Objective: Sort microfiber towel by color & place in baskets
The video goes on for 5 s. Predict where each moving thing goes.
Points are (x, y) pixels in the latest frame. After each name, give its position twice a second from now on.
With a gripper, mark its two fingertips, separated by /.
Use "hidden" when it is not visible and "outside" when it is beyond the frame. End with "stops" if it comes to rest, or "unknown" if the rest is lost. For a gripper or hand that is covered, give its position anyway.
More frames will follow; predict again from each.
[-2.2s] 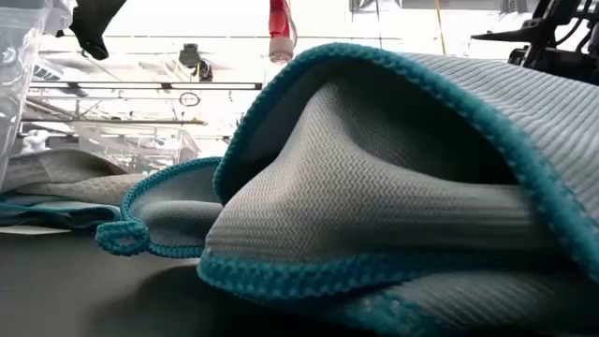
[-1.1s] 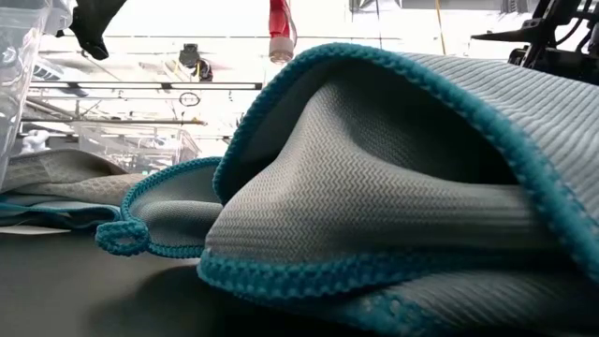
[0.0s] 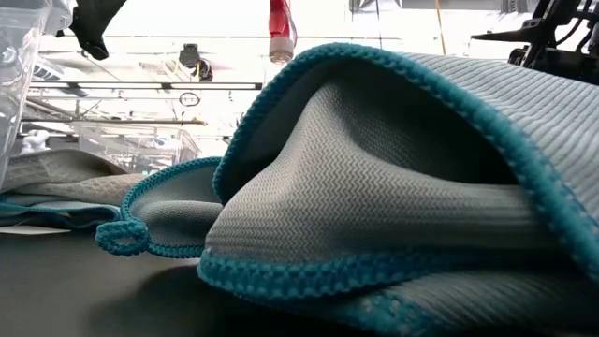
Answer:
robot's right gripper: (470, 38)/(457, 70) (466, 42)/(455, 73) outside outside outside outside outside outside/(492, 13) outside outside outside

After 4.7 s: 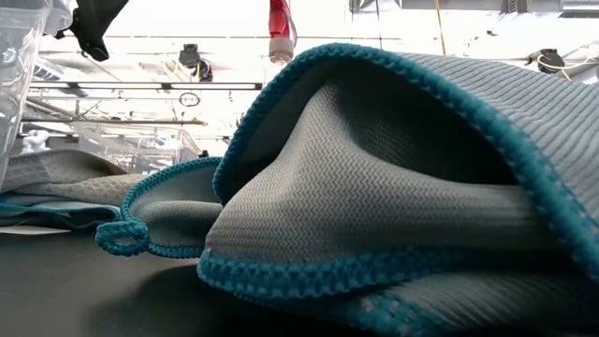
light blue towel with teal trim: (393, 192) (393, 192) (346, 198) (332, 213) (290, 122) hidden hidden hidden hidden hidden hidden
robot's left gripper: outside outside outside outside outside outside (135, 3)/outside (139, 14)/outside (142, 25)/(129, 2) stops
robot's right gripper: outside outside/(540, 74) (377, 224)/(354, 235) (361, 272)/(360, 272) (278, 20)/(278, 21) outside outside outside outside outside outside

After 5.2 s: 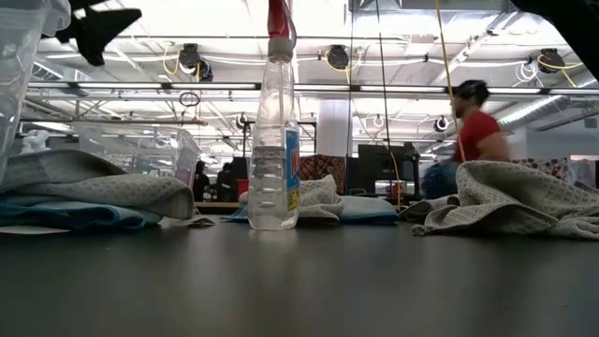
gray waffle-weave towel: (92, 182) (92, 182) (92, 182) (92, 182) (92, 182) (93, 183) (116, 117) (139, 49) (142, 26) (122, 39) (124, 72)
robot's left gripper: (140, 8)/outside outside (97, 57)/(76, 33) (63, 143)/(36, 131) (71, 188)/(57, 182) (85, 164)/(85, 164) (144, 25)/(144, 25) outside outside outside outside

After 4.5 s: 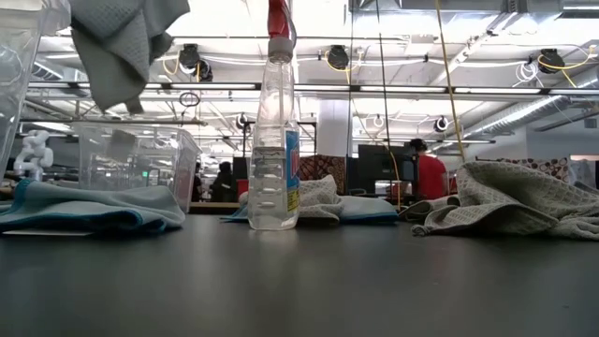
gray waffle-weave towel: (122, 39) (124, 72) (127, 105) (124, 132) (118, 152) (118, 152) (117, 153) (118, 154) (140, 136) (158, 113) (147, 119)
robot's left gripper: outside outside (153, 42)/(153, 42) (145, 72)/(151, 76) (181, 68)/(179, 62) (162, 89)/(146, 88) (153, 121)/(132, 123) (151, 132)/(145, 134) (176, 84)/(176, 84) (170, 49)/(170, 49) (155, 59)/(155, 59)

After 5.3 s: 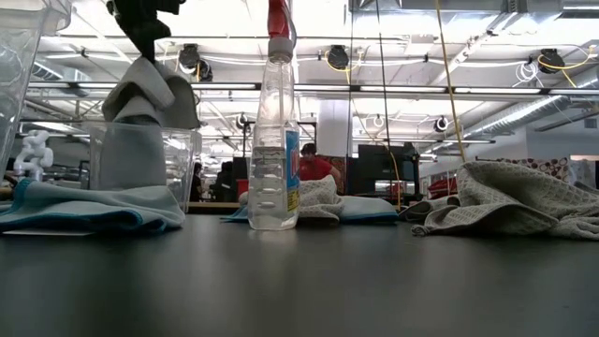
gray waffle-weave towel: (146, 122) (139, 153) (144, 179) stops
robot's left gripper: (153, 61)/(153, 61) (151, 103)/(151, 103) (161, 104)/(173, 106) (207, 46)/(213, 31) outside outside outside outside outside outside outside
robot's right gripper: outside outside outside outside (522, 3)/(504, 25) (575, 29)/(563, 52) (597, 24)/(587, 50) (589, 31)/(587, 53) (540, 40)/(546, 56) (506, 41)/(511, 51) (480, 53)/(489, 59)

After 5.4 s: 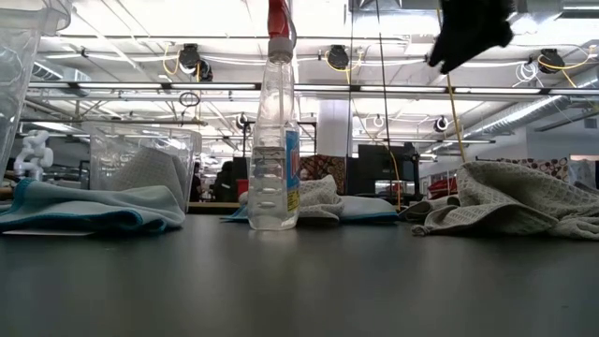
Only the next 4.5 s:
gray waffle-weave towel: (301, 199) (301, 199) (301, 199) (301, 197) (301, 195) (304, 135) (309, 72) (281, 59) (230, 63) (179, 67)
robot's left gripper: outside outside outside outside outside (238, 17)/(238, 4) (281, 29)/(289, 6) (303, 42)/(310, 28) (271, 5)/(272, 4) (197, 34)/(197, 34)
robot's right gripper: (427, 64)/(438, 72) (383, 90)/(393, 97) (337, 114)/(347, 122) (317, 164)/(330, 171) (305, 174)/(308, 176) (300, 60)/(300, 61) outside outside outside (329, 3)/(333, 28)

